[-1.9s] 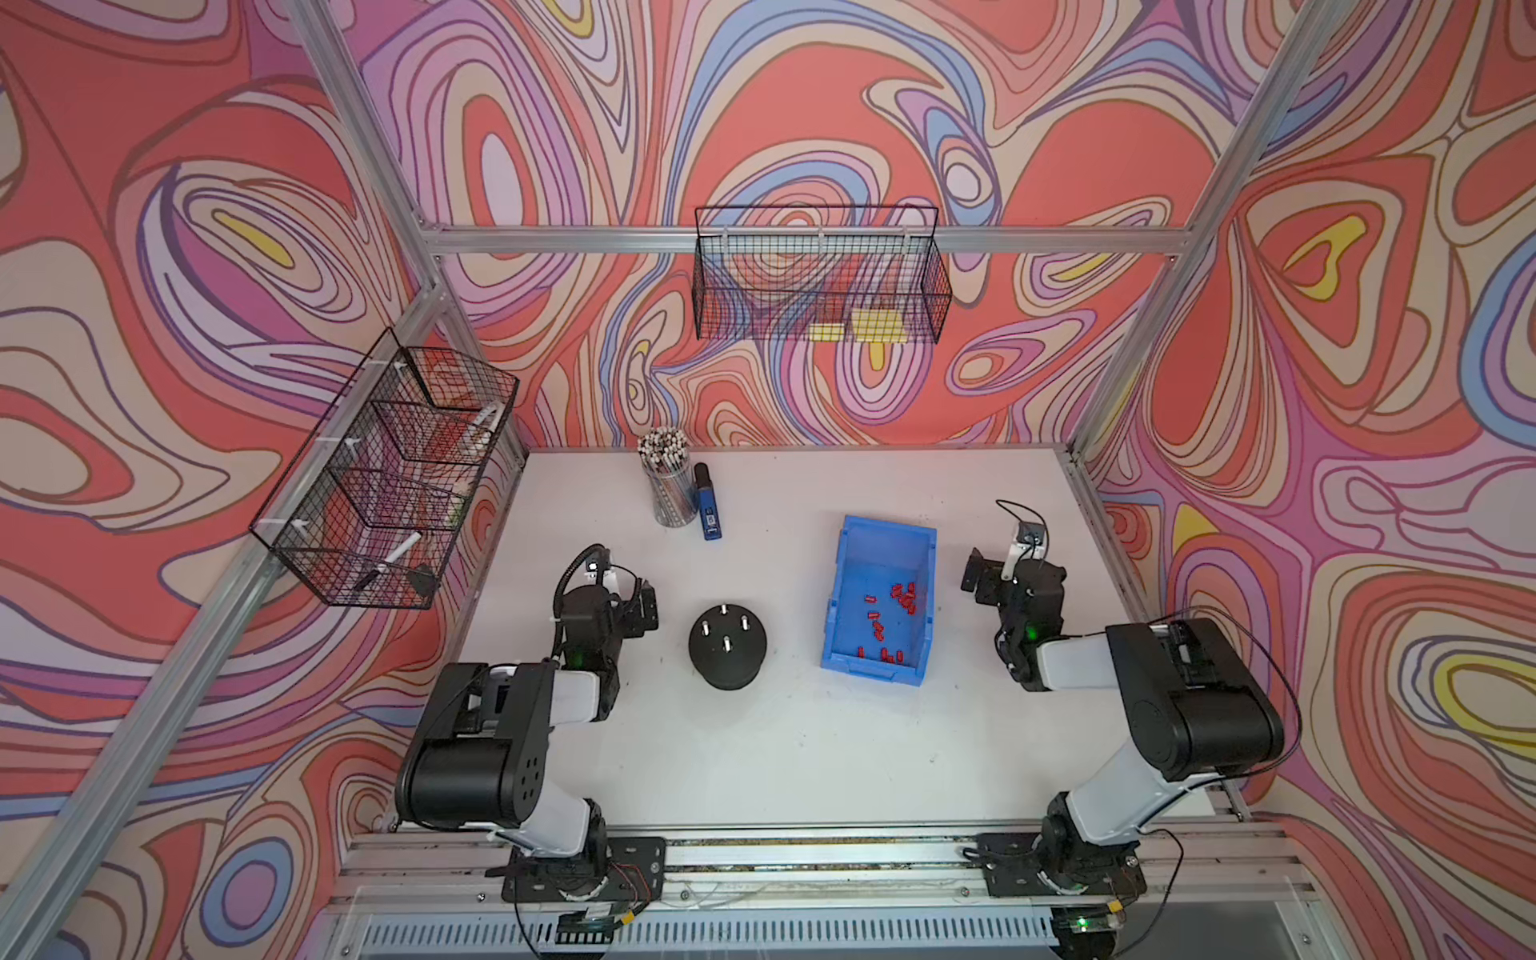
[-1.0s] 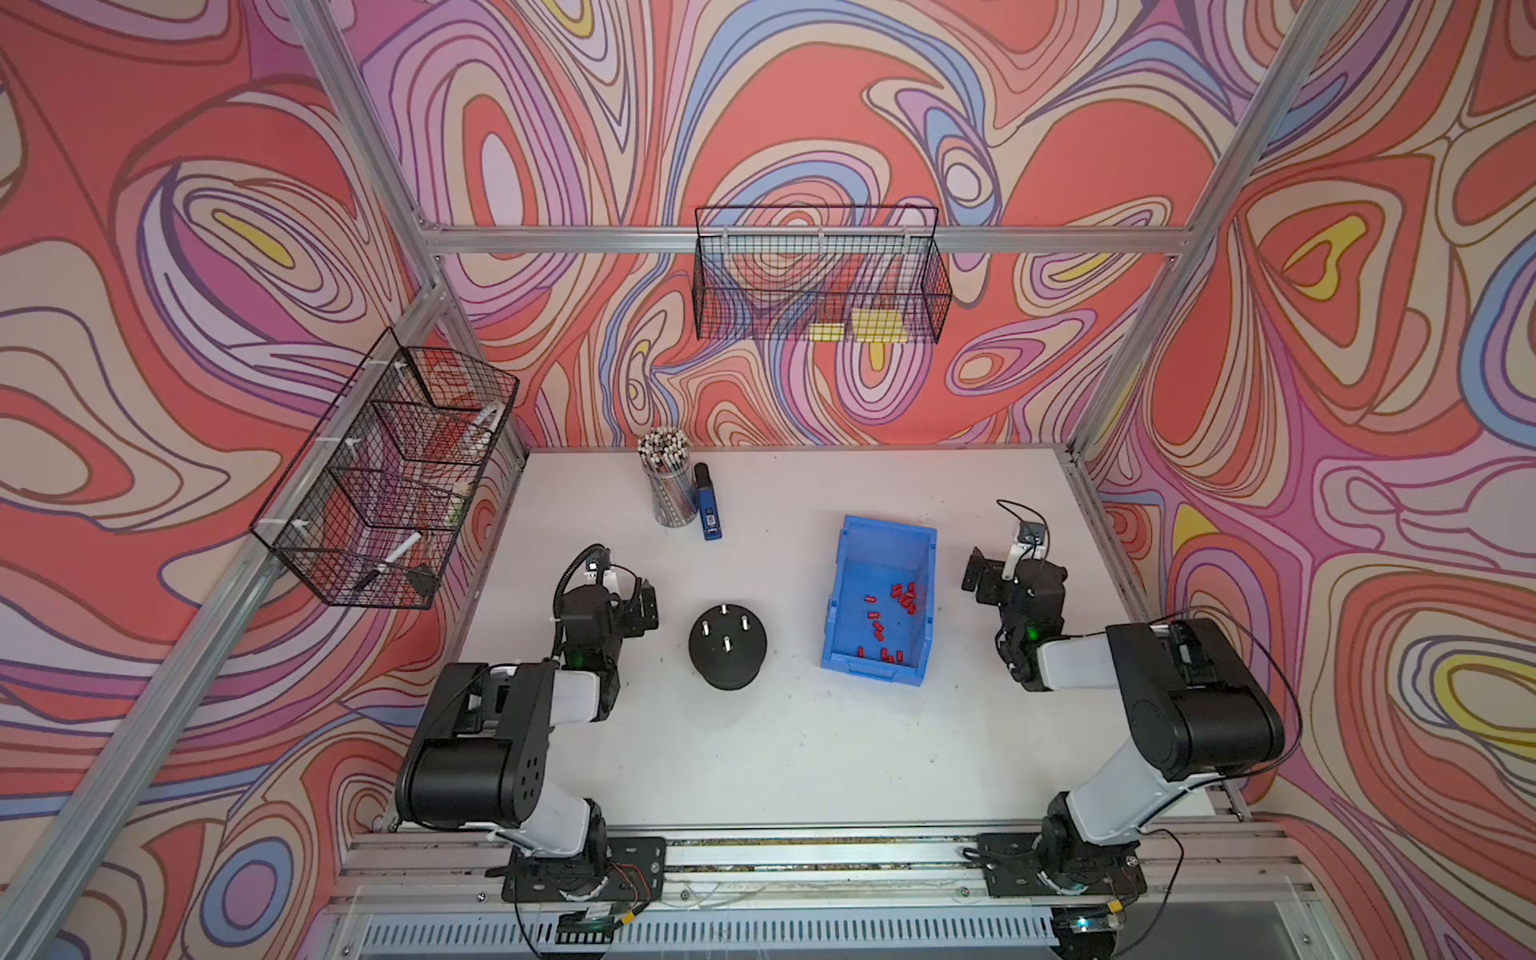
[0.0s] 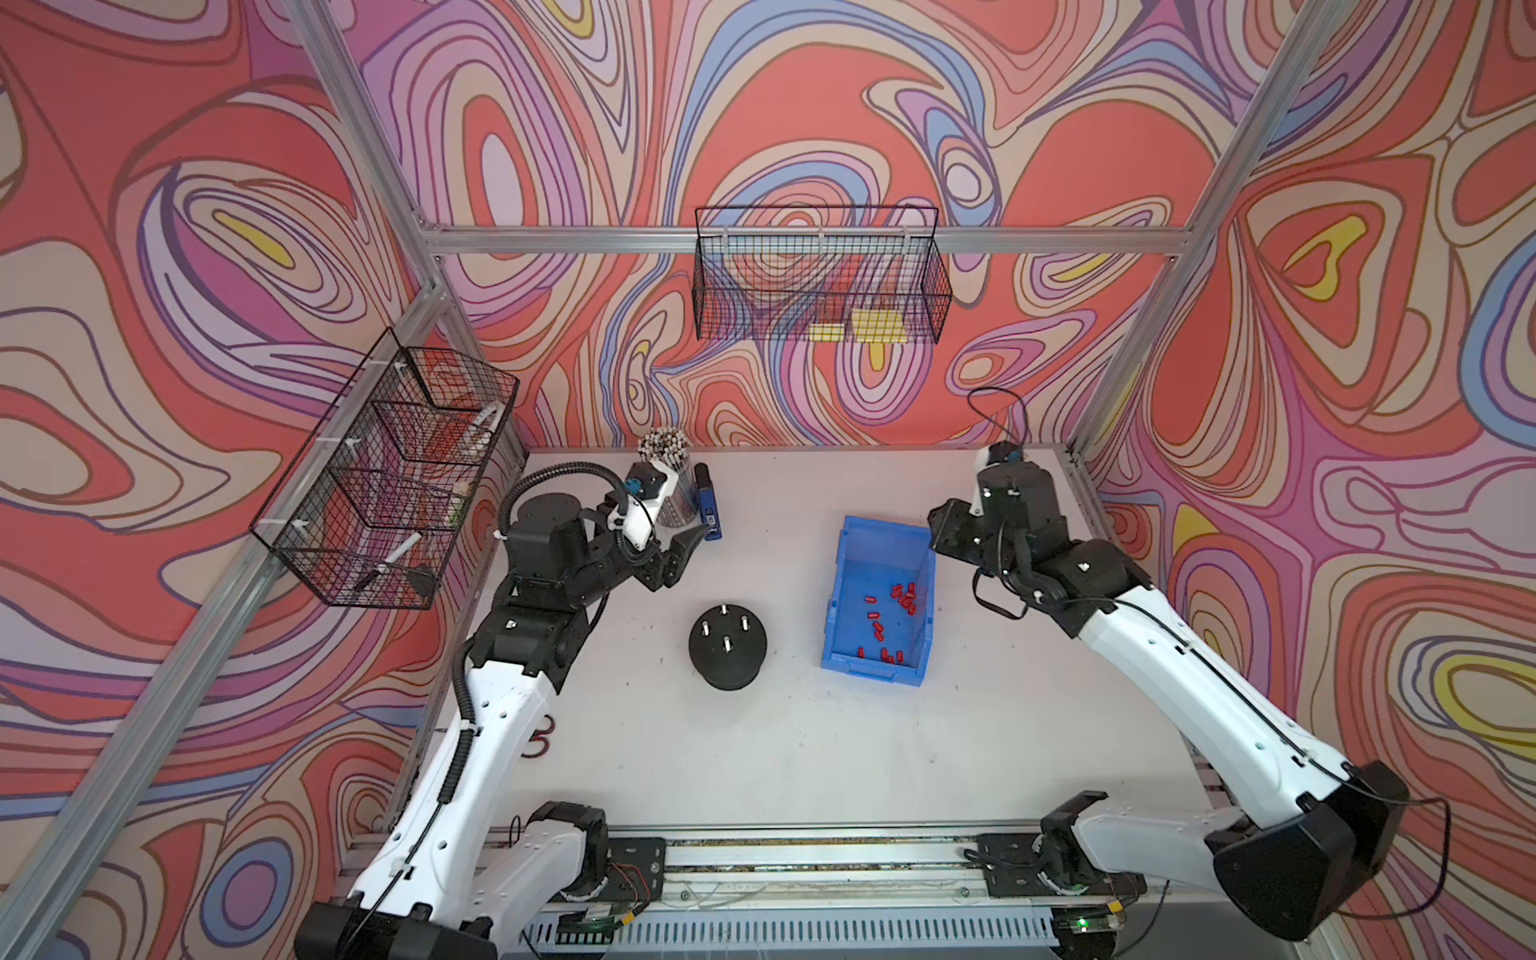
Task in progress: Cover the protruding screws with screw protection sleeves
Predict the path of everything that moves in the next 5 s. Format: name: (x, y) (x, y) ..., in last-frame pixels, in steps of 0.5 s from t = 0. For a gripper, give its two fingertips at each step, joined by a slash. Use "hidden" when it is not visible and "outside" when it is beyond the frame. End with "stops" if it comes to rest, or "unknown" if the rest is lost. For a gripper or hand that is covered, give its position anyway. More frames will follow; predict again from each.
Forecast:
robot's left gripper: (665, 494)/(705, 526) (676, 522)/(714, 562) (677, 522)/(716, 564) stops
robot's right gripper: (932, 514)/(946, 519) (874, 574)/(885, 578) (874, 594)/(885, 598) (878, 604)/(886, 608) (877, 613)/(886, 617) (876, 609)/(885, 613) stops

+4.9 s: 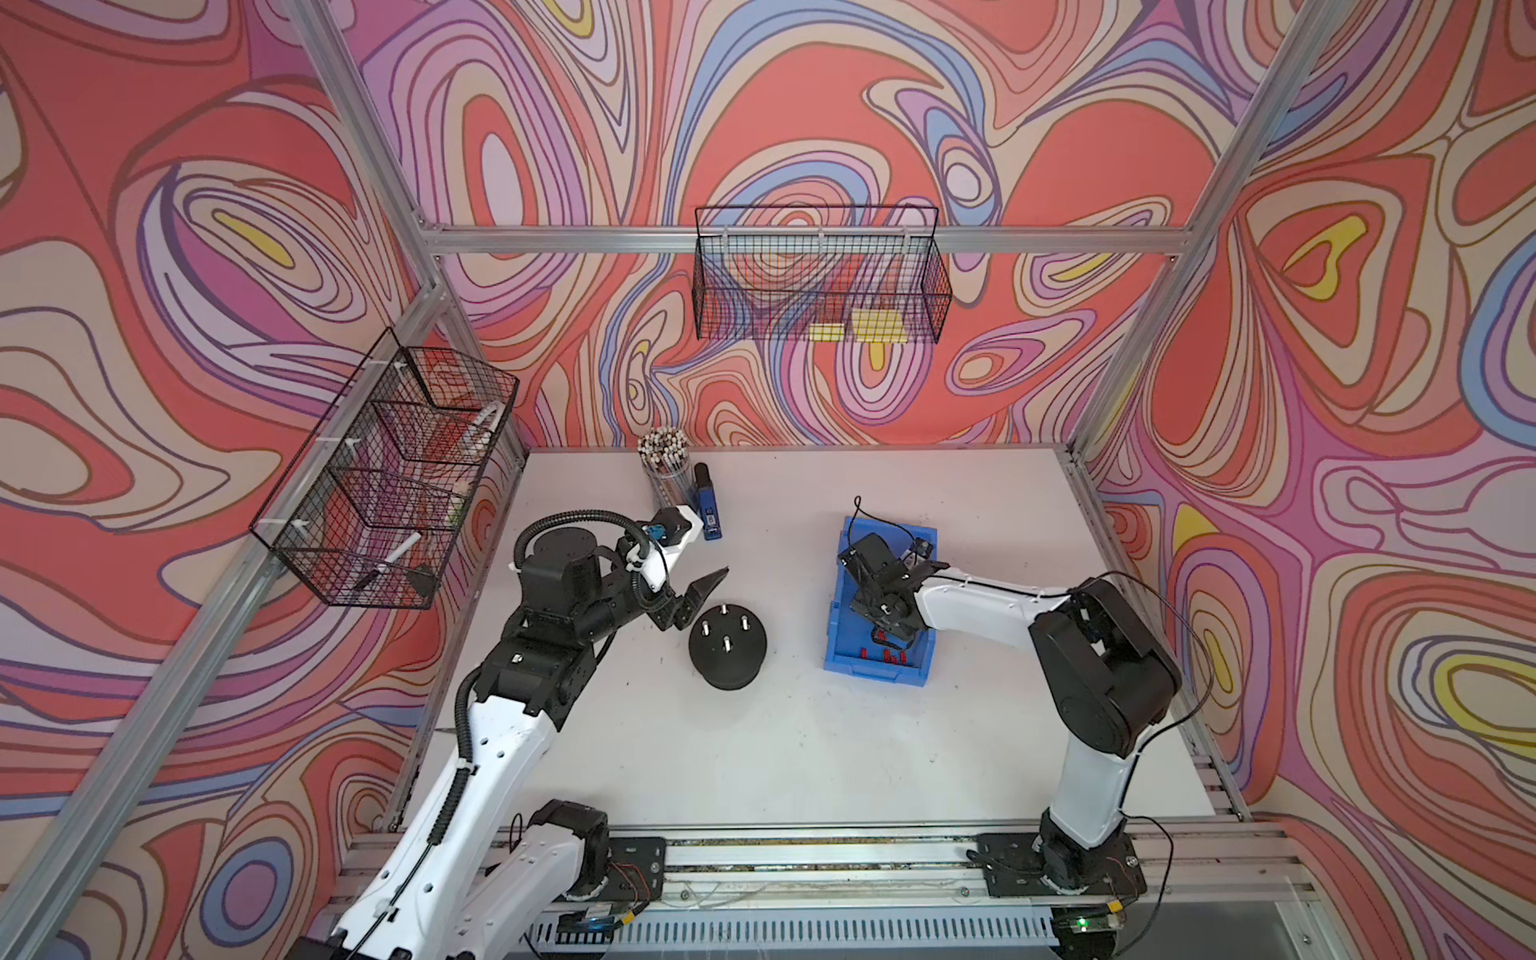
red screw sleeve: hidden hidden (857, 494) (829, 487) (805, 484) (799, 486) (795, 491) (786, 505) (770, 534) (754, 561) (754, 581)
robot's left gripper: (687, 529)/(726, 571) (695, 501)/(734, 530) (729, 505)/(760, 524) (786, 502)/(798, 513) (797, 493)/(801, 498) (798, 495)/(799, 498) (796, 497)/(796, 498) (787, 514)/(787, 514) (766, 542)/(767, 543) (748, 566)/(749, 568) (749, 589)/(749, 590)
robot's right gripper: (881, 606)/(883, 607) (890, 587)/(891, 587) (885, 527)/(886, 527) (827, 469)/(827, 469) (810, 470)/(810, 470) (800, 479)/(800, 479) (798, 479)/(798, 478) (793, 490)/(808, 476) (827, 487)/(844, 450) (818, 529)/(825, 499) (794, 560)/(796, 534)

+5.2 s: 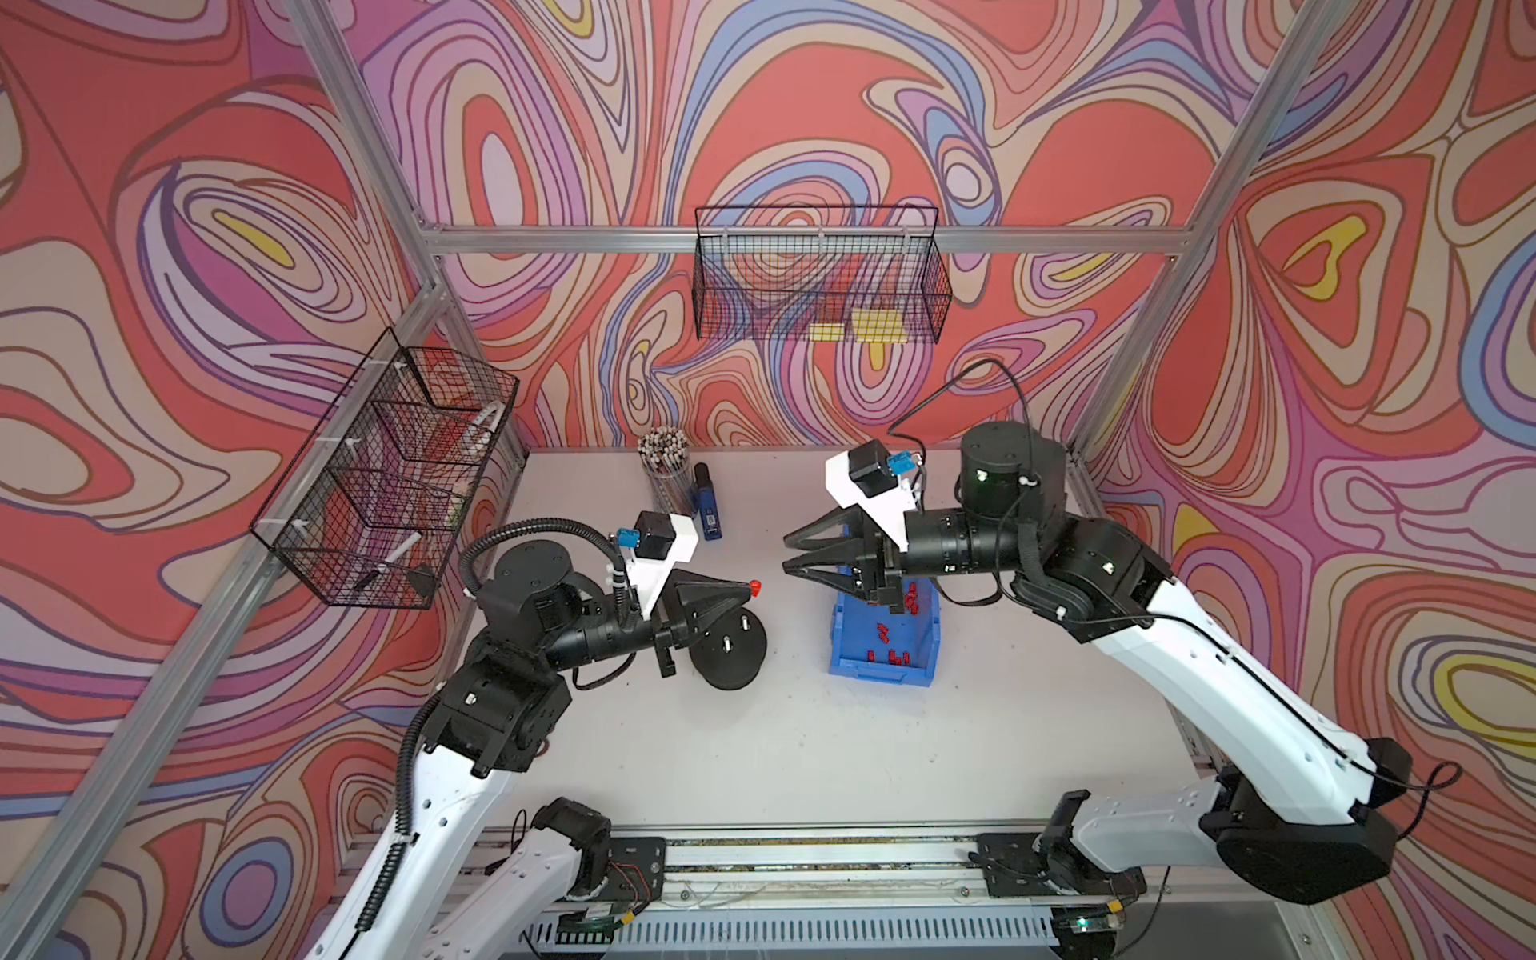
robot's left gripper: (749, 591)/(750, 592) (750, 594)/(751, 596) (753, 596)/(753, 597) (753, 596)/(754, 597) (755, 595)/(755, 596) (755, 597)/(756, 599) (756, 596)/(757, 598) (711, 562)/(750, 617) (582, 578)/(657, 594) (569, 604)/(643, 615) (565, 601)/(640, 609)
robot's right gripper: (784, 566)/(786, 545) (771, 578)/(772, 563) (764, 585)/(764, 571) (763, 594)/(763, 583) (762, 598)/(762, 587) (762, 598)/(762, 586) (763, 592)/(763, 591) (761, 591)/(761, 590) (736, 582)/(736, 581) stops

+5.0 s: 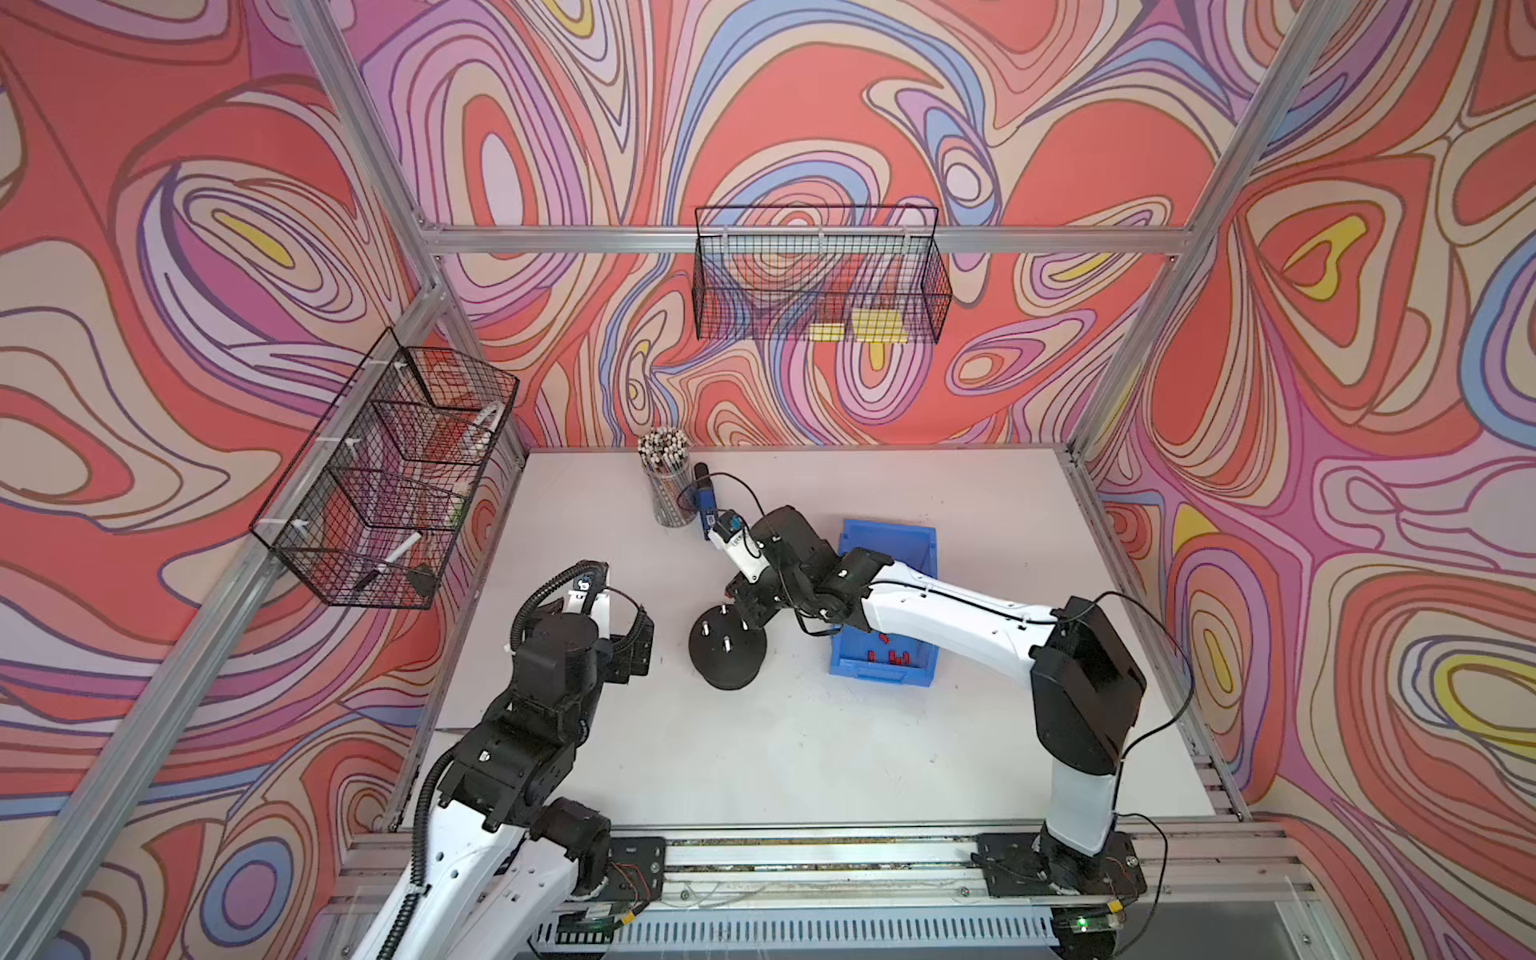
robot's left gripper: (565, 601)/(639, 610) (564, 601)/(639, 609) (564, 601)/(639, 609) (564, 602)/(638, 610) (563, 602)/(638, 610) (563, 602)/(638, 610) (563, 602)/(638, 609) (560, 602)/(636, 609) (559, 602)/(635, 609) (561, 602)/(636, 609) (622, 558)/(688, 575)
robot's right gripper: (729, 590)/(730, 590) (726, 594)/(726, 593) (725, 595)/(725, 595) (724, 597)/(724, 596) (723, 600)/(724, 600) (721, 603)/(726, 598) (716, 604)/(725, 595) (717, 599)/(720, 596) (719, 599)/(721, 597) (716, 598)/(726, 590) (770, 539)/(783, 532)

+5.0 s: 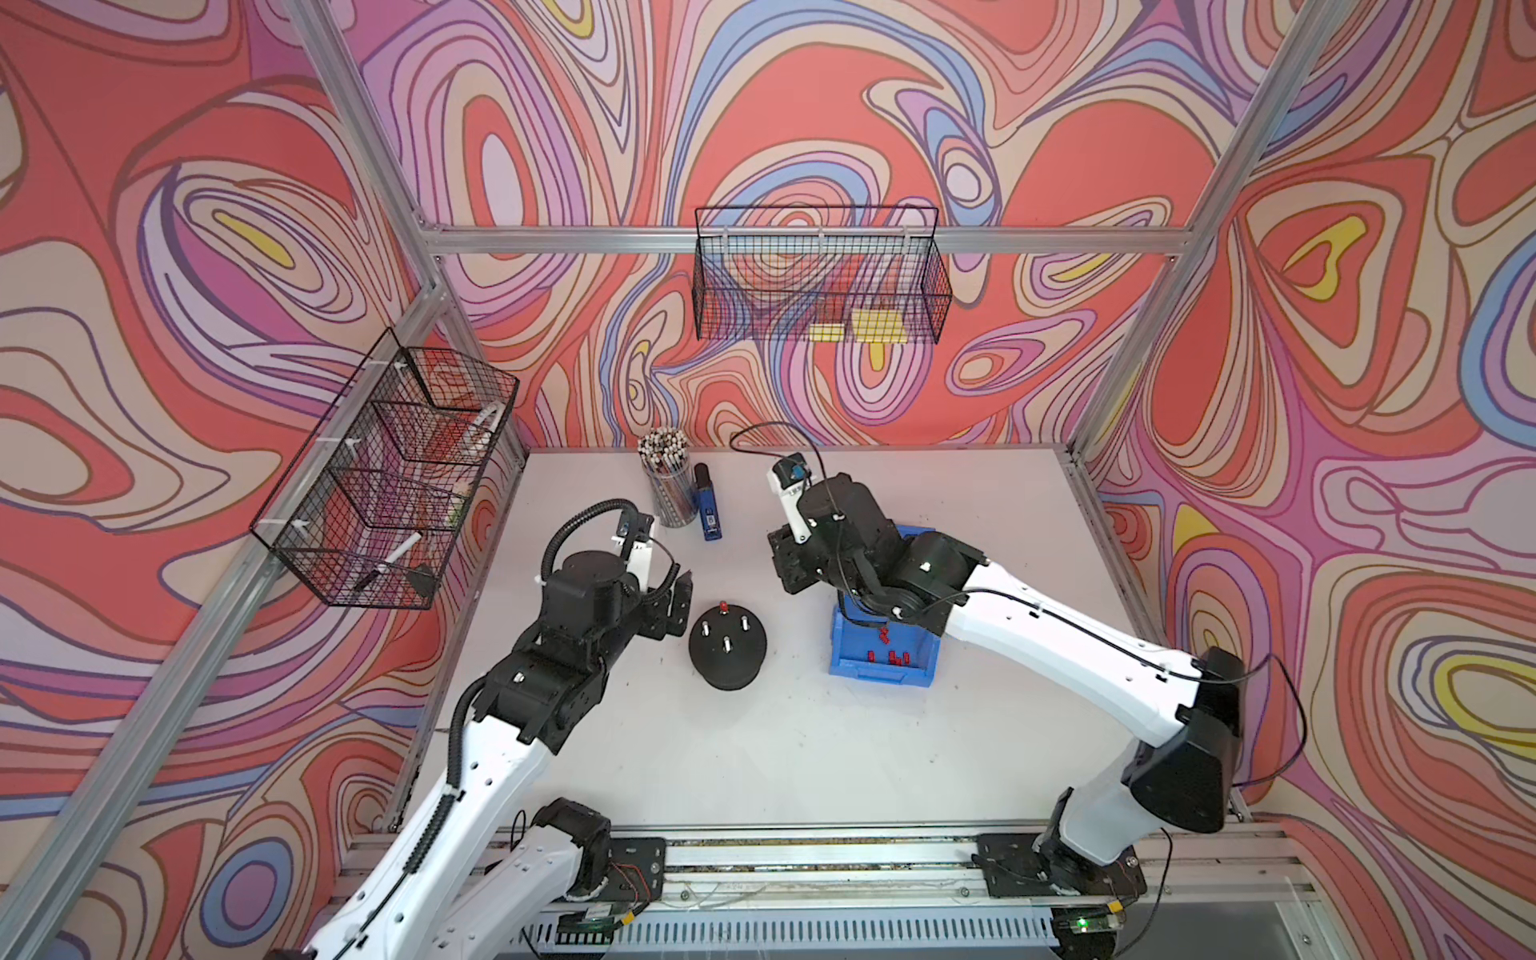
robot's left gripper: (622, 558)/(688, 575) (716, 517)/(767, 545) (737, 527)/(783, 557) stops
robot's right gripper: (770, 539)/(783, 532) (871, 575)/(884, 572) (883, 600)/(895, 598) (882, 623)/(892, 621) (873, 631)/(881, 629) (871, 621)/(879, 619) stops

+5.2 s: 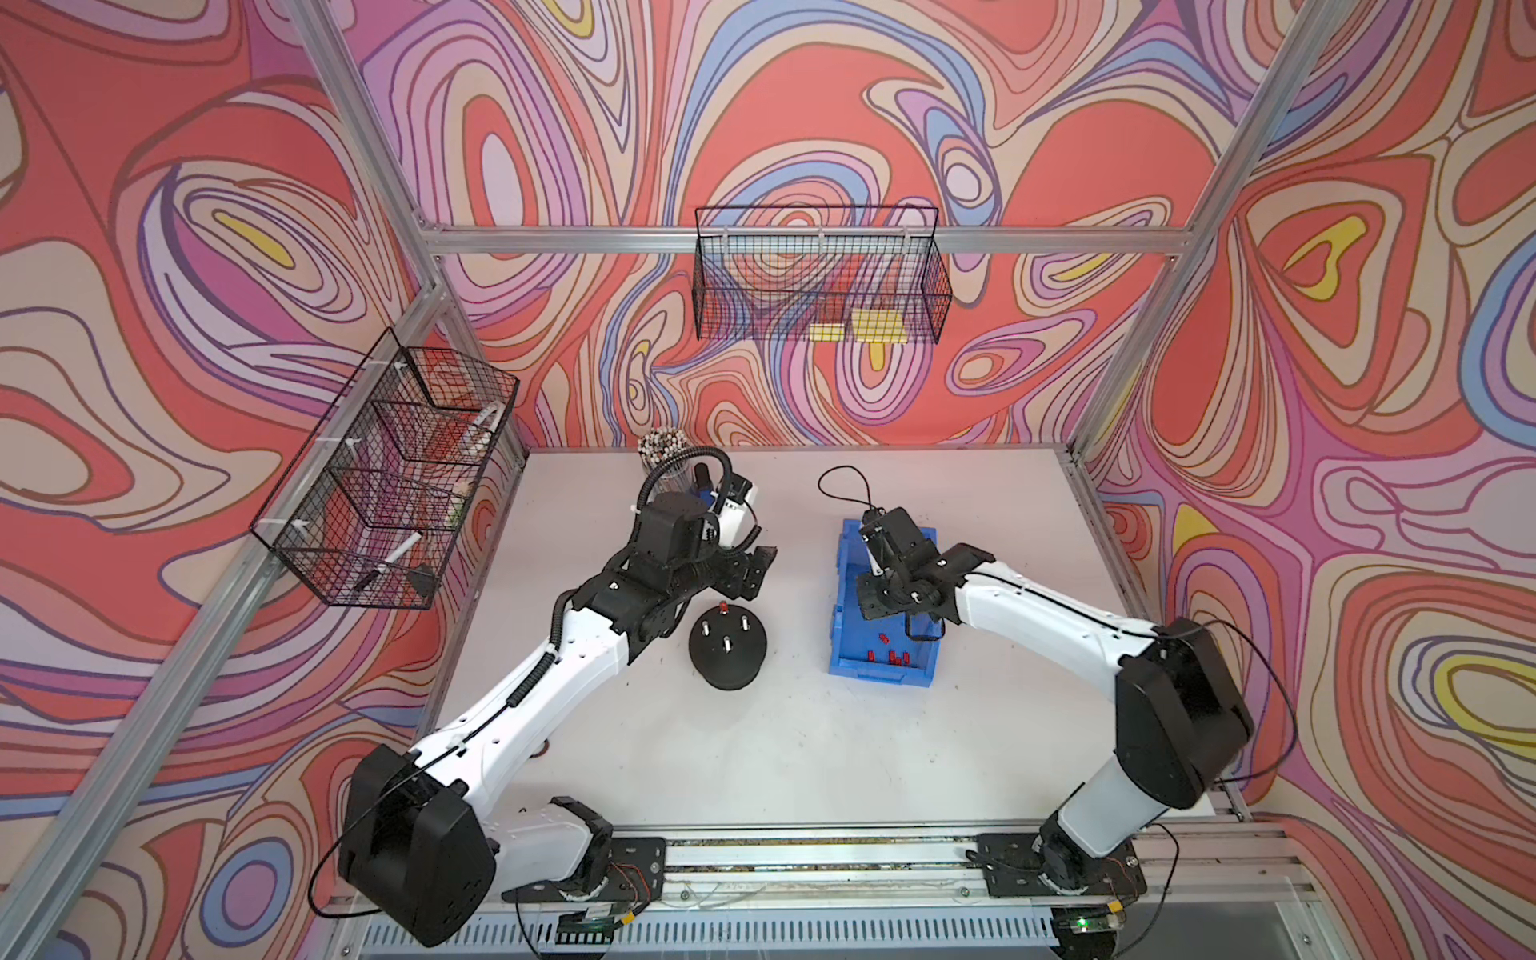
red screw sleeve: hidden (862, 516) (864, 512) (862, 507) (860, 507) (858, 514) (840, 538) (835, 562) stops
robot's left gripper: (727, 526)/(775, 552) (794, 497)/(824, 530) (841, 492)/(846, 528) (857, 505)/(856, 533) (865, 517)/(864, 525) (865, 520)/(865, 521) (844, 547)/(844, 549) (835, 573)/(835, 575) (834, 575)/(835, 576) (830, 561)/(837, 585) (701, 532)/(758, 590)
robot's right gripper: (873, 591)/(873, 591) (859, 525)/(859, 525) (868, 504)/(868, 504) (866, 500)/(866, 499) (862, 500)/(862, 499) (864, 506)/(865, 498) (884, 528)/(890, 512) (850, 549)/(856, 534) (833, 561)/(836, 549) (834, 555)/(834, 555) (814, 559)/(814, 559)

